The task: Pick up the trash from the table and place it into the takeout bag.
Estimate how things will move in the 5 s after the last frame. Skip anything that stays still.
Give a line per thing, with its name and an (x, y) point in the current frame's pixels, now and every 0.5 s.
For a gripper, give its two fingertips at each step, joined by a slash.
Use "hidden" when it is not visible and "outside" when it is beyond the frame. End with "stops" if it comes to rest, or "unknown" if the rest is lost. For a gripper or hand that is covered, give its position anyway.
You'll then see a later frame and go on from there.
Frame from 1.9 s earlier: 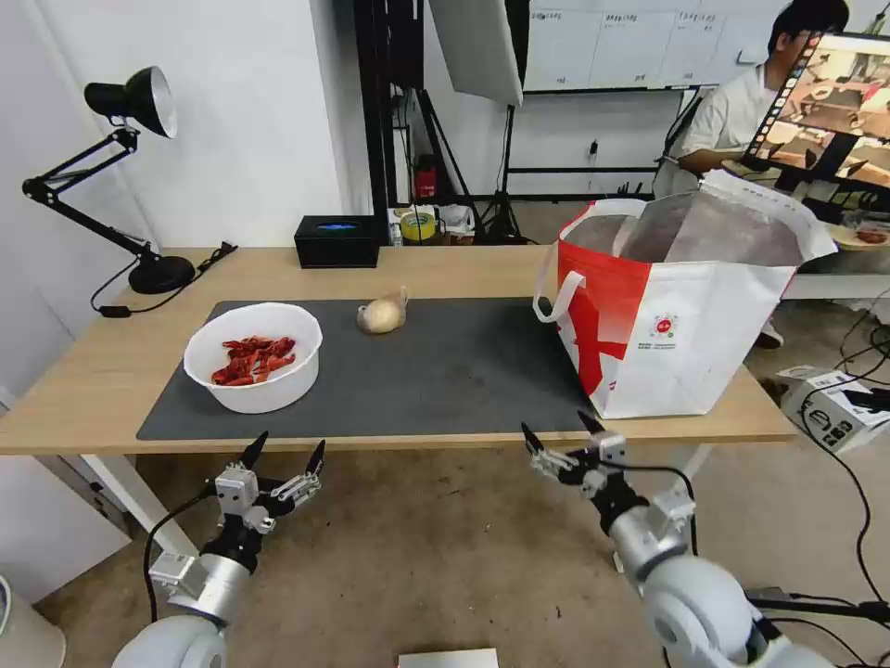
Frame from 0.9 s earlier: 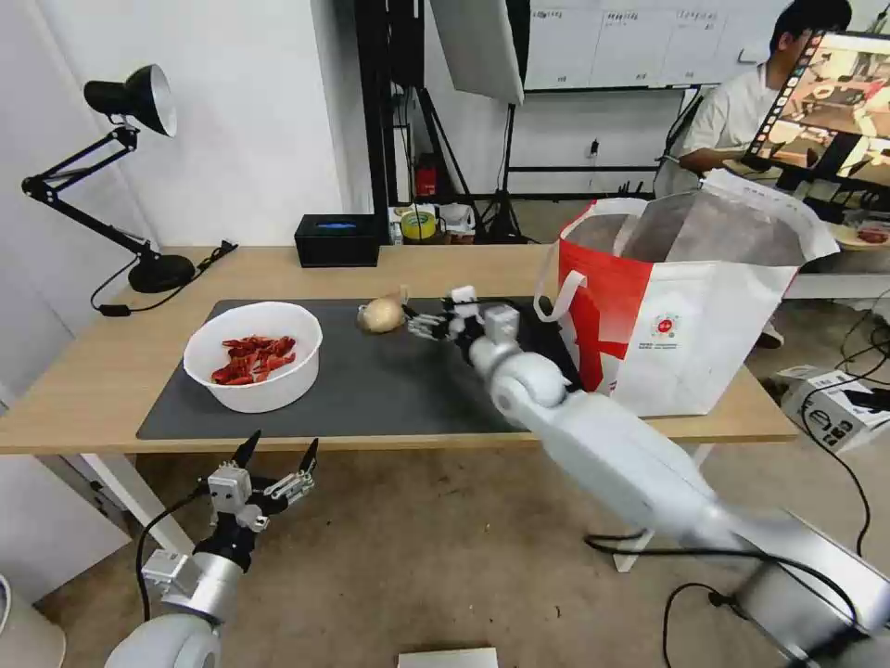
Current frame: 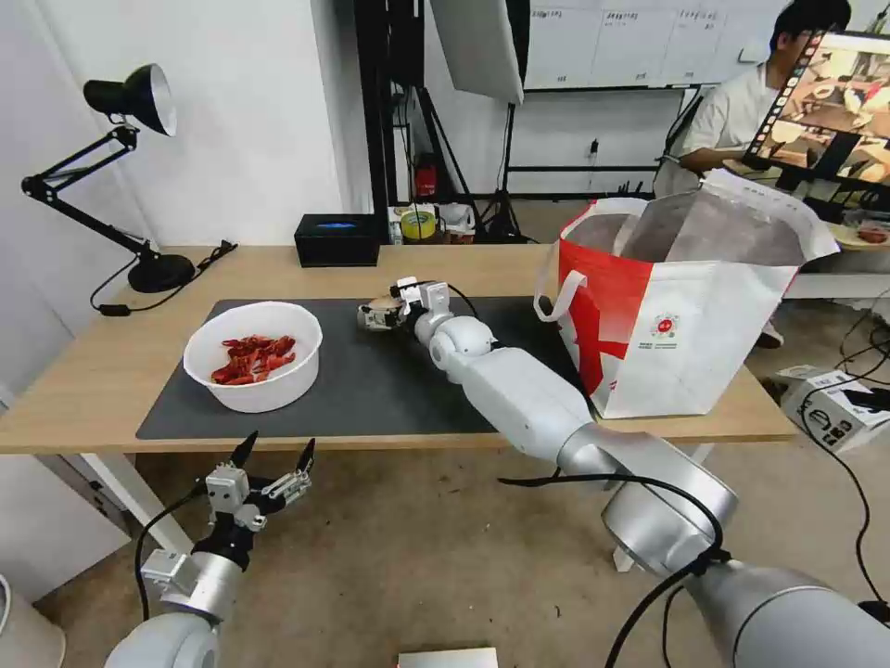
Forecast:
bun in clear plastic wrap: (382, 313) (381, 312) (381, 311) (382, 310) (382, 309) (378, 307) (376, 288) (394, 252) (433, 215) (533, 188) (600, 179)
robot's right gripper: (406, 297)/(364, 308) (405, 294)/(366, 311) (404, 298)/(368, 320) (405, 300)/(369, 322) (398, 305)/(373, 320) (388, 311)/(382, 314) (384, 303)/(383, 304) (403, 256)/(401, 257) (438, 223)/(437, 223) (536, 199)/(535, 200) (627, 181)/(626, 181)

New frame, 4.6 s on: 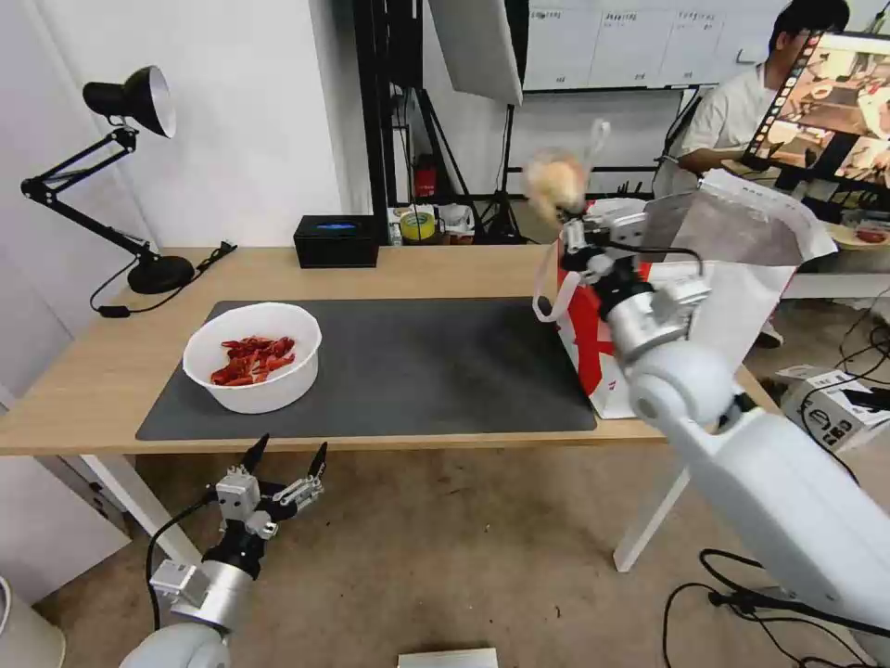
bun in clear plastic wrap: (556, 184) (611, 178) (666, 173) (680, 181) hidden hidden hidden hidden hidden hidden hidden
robot's left gripper: (266, 438)/(326, 446) (272, 440)/(331, 448) (273, 439)/(332, 448) (275, 438)/(335, 448) (274, 437)/(333, 446) (271, 437)/(331, 446) (259, 443)/(320, 450) (260, 446)/(321, 453) (256, 449)/(317, 455) (253, 450)/(314, 455) (241, 439)/(303, 443)
robot's right gripper: (565, 193)/(564, 194) (636, 179)/(634, 179) (670, 182)/(669, 182) (712, 183)/(674, 183) (728, 186)/(653, 187) (680, 208)/(611, 210) (584, 269)/(522, 287) (594, 385)/(532, 400) (623, 416)/(556, 425) (613, 444)/(549, 451) (613, 445)/(549, 452)

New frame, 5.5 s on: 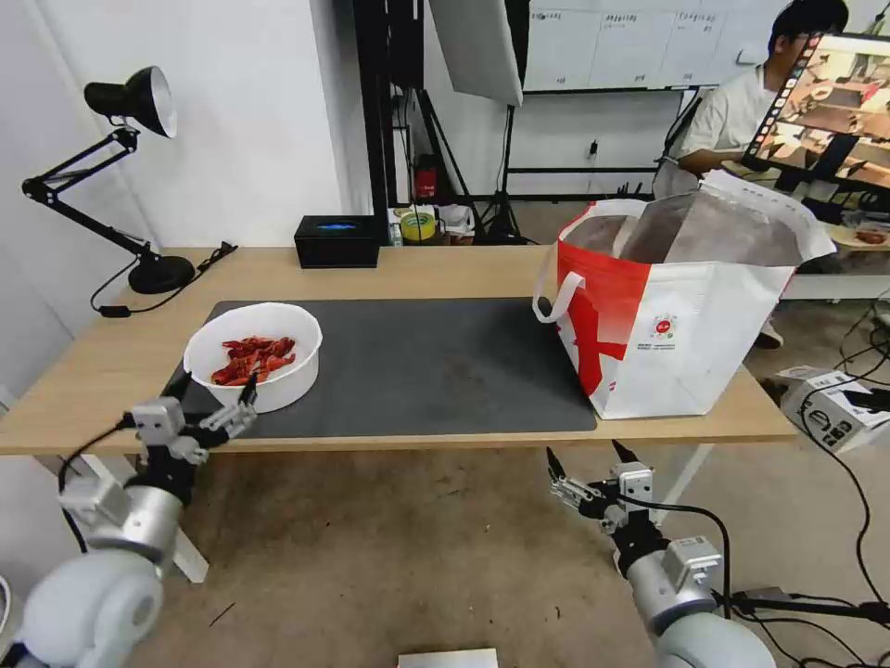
white bowl of crayfish shells: (253, 356) (253, 356) (253, 356) (253, 356) (253, 356) (253, 356) (253, 356) (253, 358) (267, 343) (307, 301) (370, 259)
robot's left gripper: (189, 378)/(257, 377) (175, 319)/(240, 320) (178, 330)/(236, 329) (165, 345)/(223, 340) (158, 354)/(216, 344) (166, 359)/(223, 350) (170, 363)/(218, 353) (204, 360)/(209, 359) (215, 351)/(215, 351) (255, 279)/(256, 279) (323, 233)/(323, 232)

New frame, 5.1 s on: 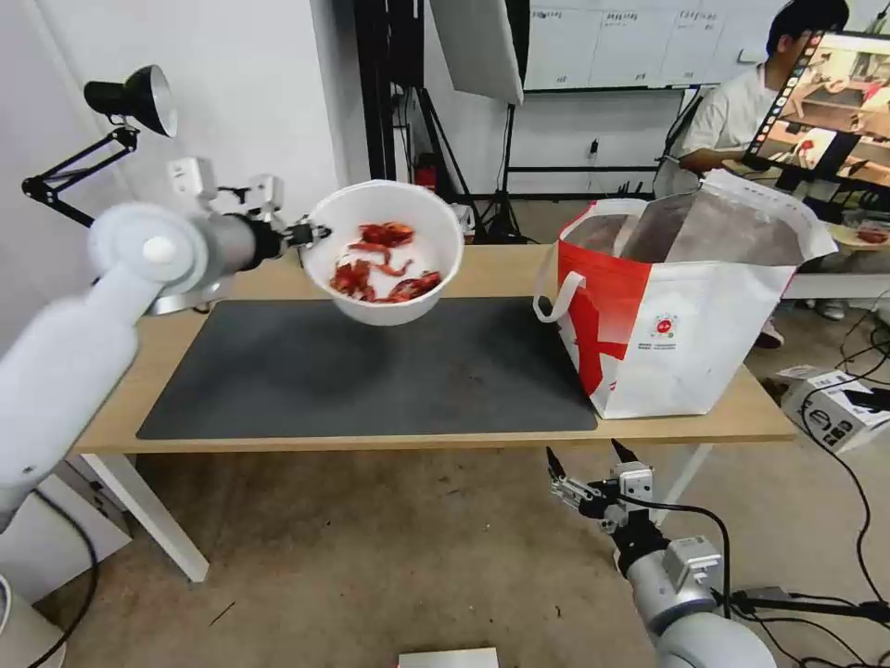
white bowl of crayfish shells: (382, 252) (485, 210) (535, 192) (605, 160) (658, 159) (653, 181) (656, 208) (660, 252) (659, 306) hidden hidden
robot's left gripper: (338, 224)/(338, 224) (427, 188)/(427, 188) (477, 164)/(477, 164) (534, 141)/(534, 141) (579, 143)/(579, 143) (583, 160)/(583, 160) (587, 175)/(588, 175) (596, 209)/(596, 209) (588, 227)/(624, 234) (535, 196)/(599, 198) (417, 224)/(472, 226)

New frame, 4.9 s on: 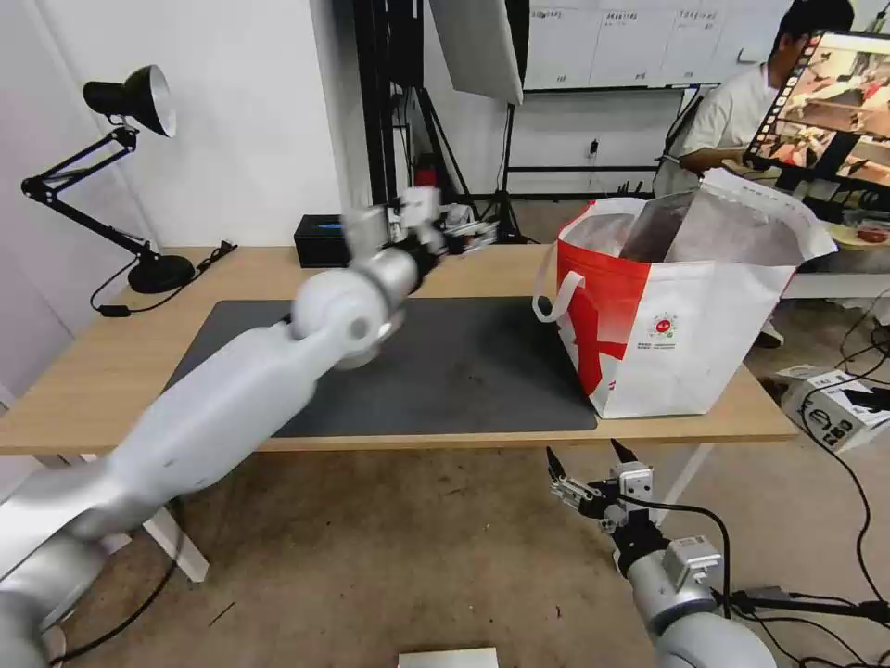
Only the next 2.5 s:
robot's left gripper: (438, 217)/(494, 219) (347, 262)/(402, 270) (251, 326)/(311, 331) (179, 385)/(244, 385) (161, 432)/(228, 431) (161, 461)/(227, 458)

